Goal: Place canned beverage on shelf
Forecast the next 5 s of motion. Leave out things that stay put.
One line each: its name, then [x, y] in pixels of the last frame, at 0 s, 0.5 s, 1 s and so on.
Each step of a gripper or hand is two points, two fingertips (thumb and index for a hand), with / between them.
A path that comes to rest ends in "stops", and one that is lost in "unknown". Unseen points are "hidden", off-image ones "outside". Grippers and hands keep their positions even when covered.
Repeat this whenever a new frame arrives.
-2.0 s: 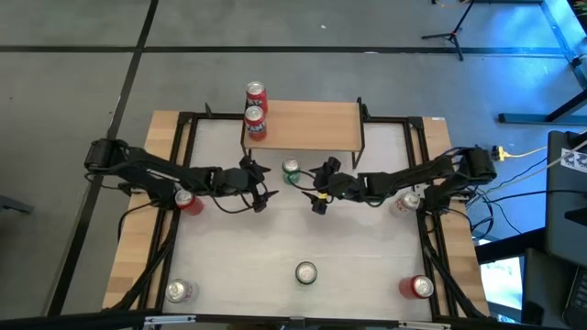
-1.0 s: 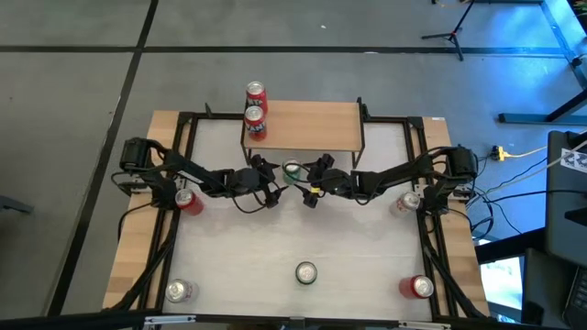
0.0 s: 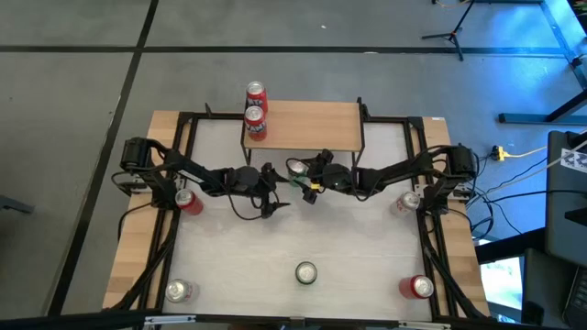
green soda can: [297, 174] [292, 181] [291, 185] [295, 187] [296, 185] [295, 187] [294, 194] [295, 206] stops
robot's left gripper: [290, 183]/[291, 204] [288, 190]/[286, 211] [275, 173]/[280, 194] [286, 189]/[285, 210] [287, 192]/[284, 213] [286, 191]/[284, 212] [287, 198]/[283, 219] [281, 206]/[276, 228] [282, 200]/[279, 222] [292, 189]/[290, 213] [302, 192]/[297, 214]
robot's right gripper: [294, 180]/[302, 162] [292, 192]/[297, 172] [292, 194]/[296, 174] [293, 192]/[297, 173] [294, 192]/[298, 173] [290, 192]/[294, 175] [292, 202]/[291, 184] [297, 219]/[290, 203] [296, 216]/[289, 195] [322, 216]/[315, 194] [333, 241]/[324, 219]

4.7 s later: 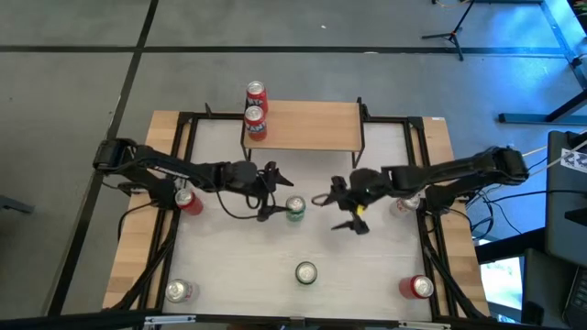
green soda can: [295, 209] [296, 209] [296, 209] [303, 201] [302, 177] [292, 135] [291, 120] [296, 133] [300, 149] [296, 181] [289, 198]
robot's left gripper: [294, 187]/[292, 209] [302, 194]/[297, 216] [302, 196]/[298, 215] [304, 190]/[305, 207] [310, 171]/[311, 191] [291, 114]/[300, 131] [288, 104]/[298, 118] [297, 120]/[305, 135] [301, 131]/[308, 147] [297, 171]/[302, 189] [286, 189]/[291, 204]
robot's right gripper: [331, 229]/[322, 207] [333, 243]/[325, 221] [332, 241]/[324, 218] [332, 241]/[324, 218] [332, 241]/[325, 218] [332, 241]/[324, 218] [332, 241]/[324, 218] [331, 241]/[323, 218] [326, 229]/[323, 206] stops

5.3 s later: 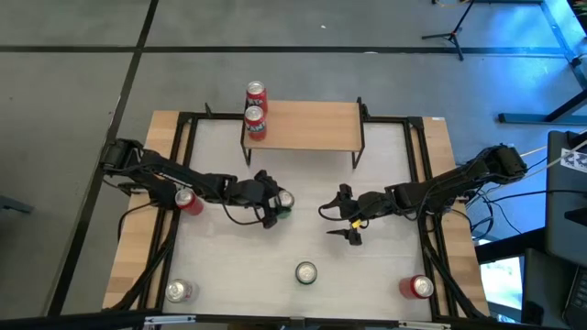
green soda can: [284, 204] [284, 205] [285, 210] [286, 215] [286, 215] [286, 215] [286, 215] [286, 215] hidden hidden [289, 120]
robot's left gripper: [286, 192]/[290, 208] [286, 190]/[291, 209] [287, 193]/[290, 216] [291, 199]/[290, 222] [290, 191]/[290, 216] [288, 198]/[288, 223] [285, 201]/[284, 224] [286, 204]/[285, 226] [286, 204]/[285, 221] [294, 167]/[293, 186] [284, 98]/[287, 116]
robot's right gripper: [326, 232]/[323, 209] [326, 232]/[323, 209] [326, 232]/[323, 209] [326, 232]/[323, 209] [326, 231]/[323, 208] [328, 232]/[325, 209] [327, 231]/[325, 209] [327, 230]/[325, 207] [327, 230]/[325, 207] [327, 230]/[325, 207] [325, 216]/[324, 194]

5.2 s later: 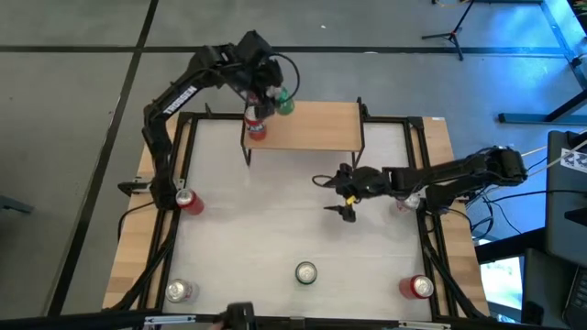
human hand: outside outside [226, 322]/[234, 294] [230, 315]/[234, 291] [234, 311]/[236, 289] [235, 317]/[238, 293] [235, 323]/[241, 298] outside outside outside [242, 328]/[233, 314]

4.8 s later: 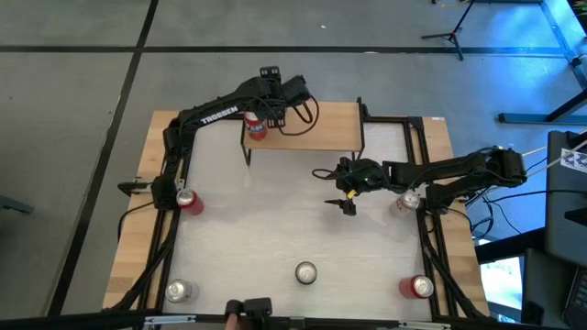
robot's left gripper: [273, 82]/[276, 103] [278, 84]/[280, 105] [294, 113]/[296, 136] [291, 171]/[291, 194] [297, 230]/[296, 255] [311, 272]/[309, 300] [314, 260]/[315, 285] [310, 262]/[311, 287] [311, 262]/[311, 286] [306, 264]/[307, 287] [308, 266]/[309, 287]
robot's right gripper: [325, 201]/[324, 180] [325, 201]/[324, 180] [323, 200]/[323, 179] [324, 219]/[323, 198] [334, 255]/[329, 232] [339, 265]/[334, 241] stops

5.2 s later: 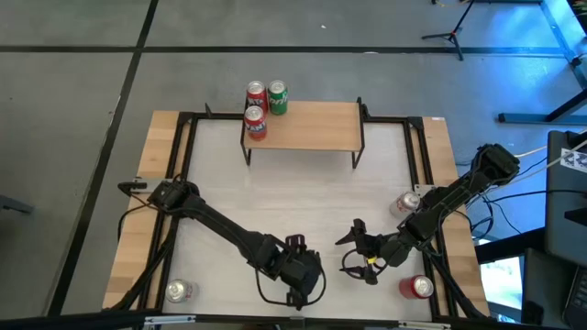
robot's left gripper: [310, 262]/[311, 283] [303, 210]/[309, 231] [289, 143]/[300, 160] [274, 110]/[289, 121] [272, 111]/[287, 121] [273, 110]/[288, 120] [274, 110]/[290, 121] [274, 109]/[289, 121] [274, 108]/[290, 122] [274, 95]/[291, 110] [265, 126]/[279, 147]
robot's right gripper: [339, 270]/[336, 245] [334, 260]/[331, 236] [322, 228]/[324, 205] [319, 202]/[324, 181] stops

